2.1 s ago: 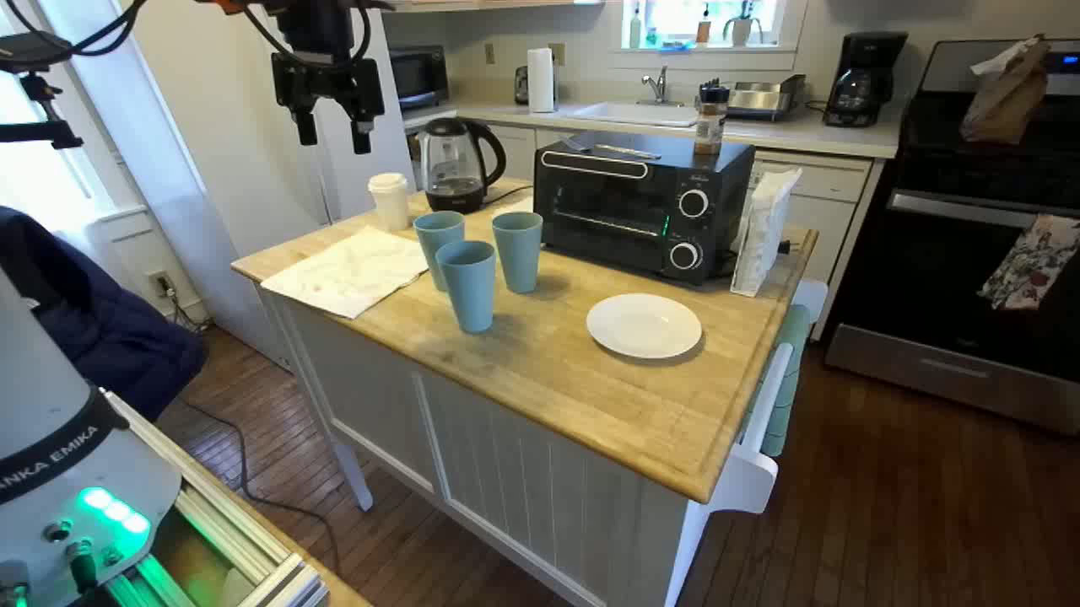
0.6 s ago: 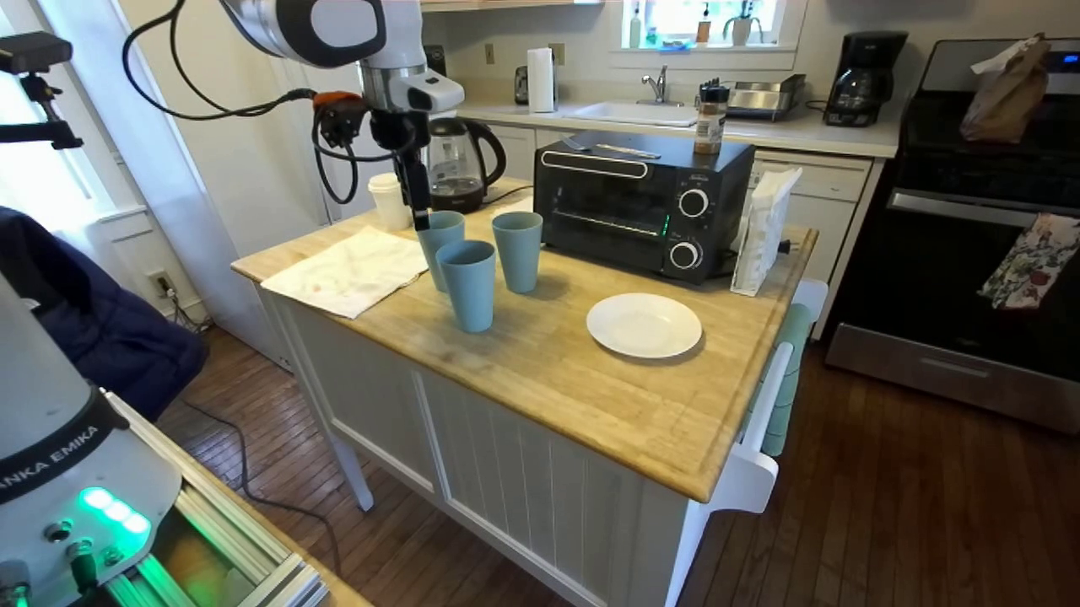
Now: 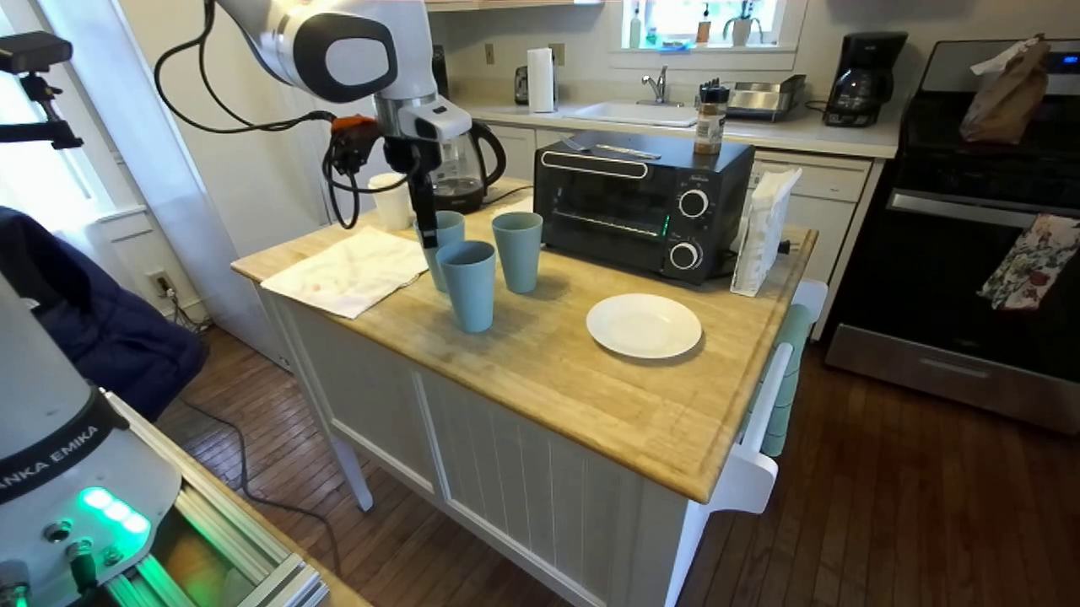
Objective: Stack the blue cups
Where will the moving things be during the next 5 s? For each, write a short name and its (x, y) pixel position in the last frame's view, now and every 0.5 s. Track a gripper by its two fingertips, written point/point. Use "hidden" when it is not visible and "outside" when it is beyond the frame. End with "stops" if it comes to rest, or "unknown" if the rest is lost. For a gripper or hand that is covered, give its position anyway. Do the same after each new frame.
blue plastic cup: (442, 250) (442, 250) (436, 248) (442, 233) (445, 202) (445, 167) (448, 171) (451, 184) (454, 197) (458, 220) (461, 242)
gripper: (432, 245)/(427, 220) (433, 252)/(431, 235) (432, 247)/(432, 244) (439, 234)/(439, 232) (444, 198)/(444, 197) (440, 156)/(441, 155) (440, 163)/(440, 162) (445, 176)/(445, 175) (451, 186)/(451, 184) (451, 207)/(451, 206) (456, 226)/(456, 225)

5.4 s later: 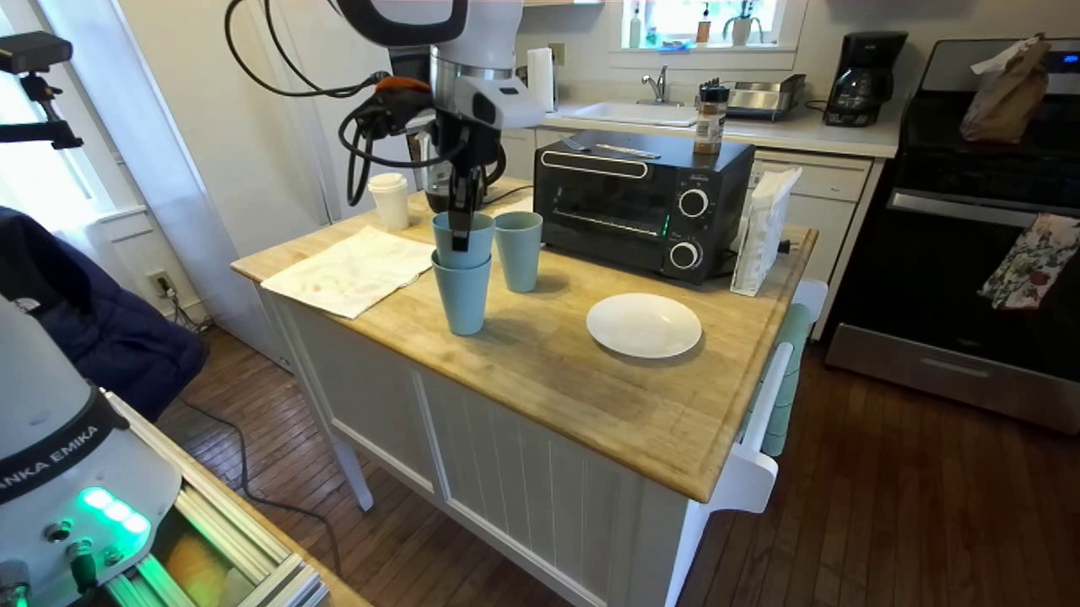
blue plastic cup: (464, 260) (457, 278) (456, 282) (456, 282) (455, 278) (451, 254) (453, 208) (459, 143) (481, 144) (497, 162) (504, 178)
blue plastic cup: (462, 288) (458, 288) (457, 288) (457, 288) (457, 285) (451, 261) (454, 215) (462, 150) (483, 150) (498, 167) (505, 183)
gripper: (462, 250)/(462, 248) (466, 262)/(469, 245) (467, 273)/(466, 243) (465, 292)/(461, 268) (463, 289)/(460, 281) (461, 272)/(460, 270) (453, 210)/(451, 208) (464, 143)/(462, 140) (486, 154)/(485, 152) (498, 171)/(498, 169) (505, 185)/(505, 183)

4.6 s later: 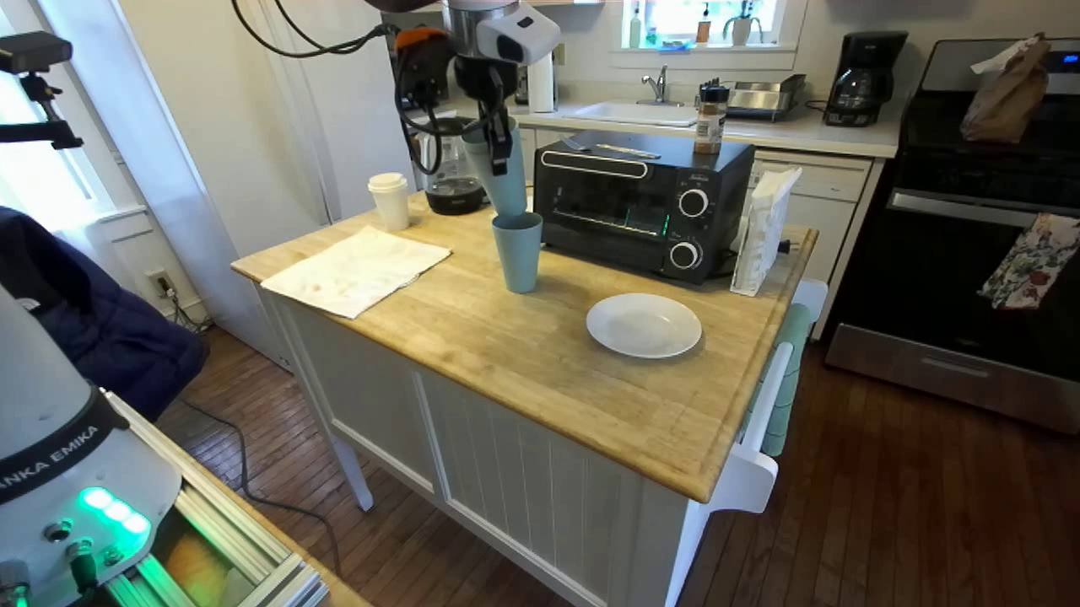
blue plastic cup: (499, 165) (504, 183) (516, 209) (540, 237) (564, 266) stops
blue plastic cup: (501, 170) (506, 188) (517, 213) (539, 240) (561, 268) stops
blue plastic cup: (518, 251) (517, 251) (523, 255) (540, 264) (557, 272) stops
gripper: (500, 174)/(499, 171) (506, 191)/(505, 188) (506, 213)/(505, 206) (513, 216)/(510, 194) (516, 211)/(511, 182) (525, 210)/(516, 181) (545, 211)/(531, 181) (604, 231)/(576, 206) (632, 247)/(591, 228) (623, 247)/(578, 231) (620, 260)/(573, 243)

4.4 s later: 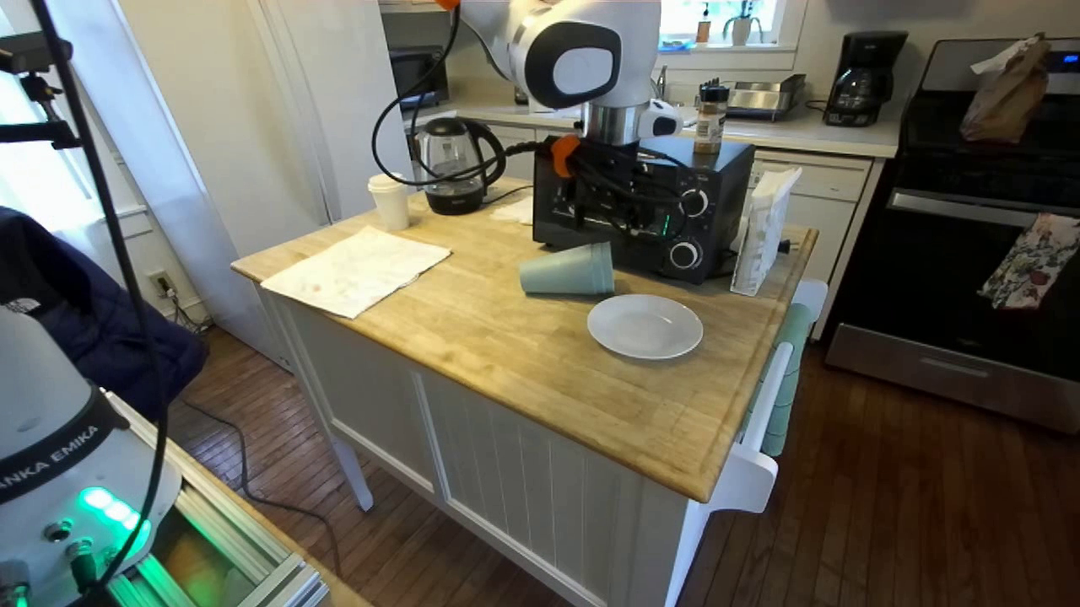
blue plastic cup: (570, 270) (570, 270) (570, 270) (569, 270) (556, 272) (551, 266) (545, 253) (537, 243) stops
blue plastic cup: (567, 271) (567, 271) (567, 271) (566, 272) (551, 273) (546, 267) (541, 255) (534, 247) stops
blue plastic cup: (562, 271) (562, 271) (562, 271) (561, 272) (546, 273) (541, 267) (536, 257) (529, 250) stops
gripper: (626, 245)/(581, 229) (621, 259)/(575, 242) (614, 264)/(568, 247) (611, 263)/(569, 249) (588, 257)/(566, 249) (581, 249)/(565, 242) (567, 228)/(558, 225) (551, 213)/(545, 210) (533, 201)/(530, 200) (523, 200)/(520, 199) (521, 201)/(519, 200)

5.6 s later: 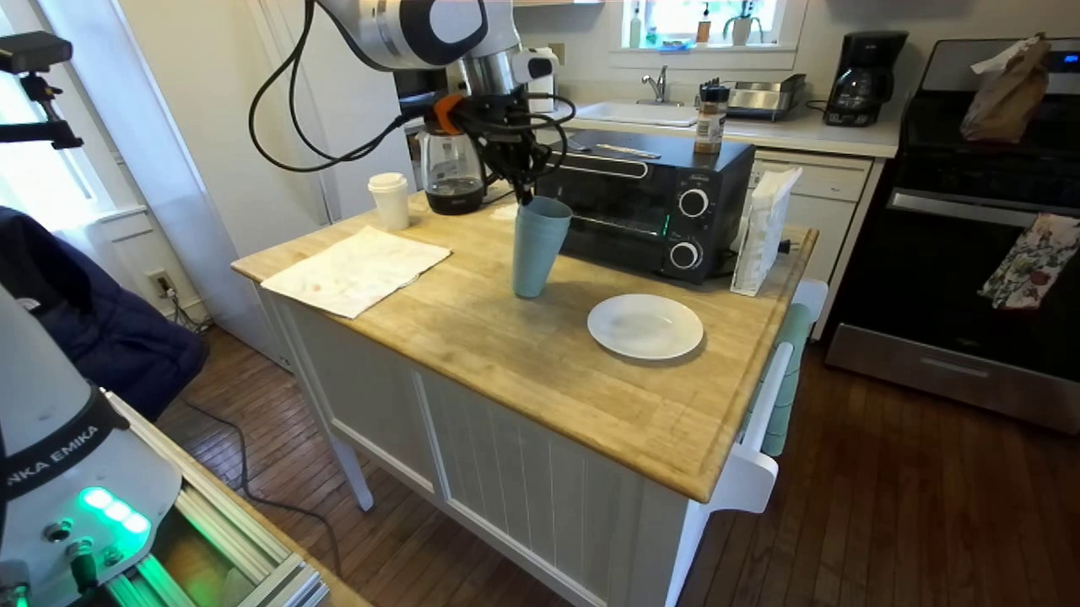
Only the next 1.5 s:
gripper: (527, 202)/(525, 202) (539, 206)/(518, 205) (546, 200)/(506, 198) (549, 166)/(509, 161)

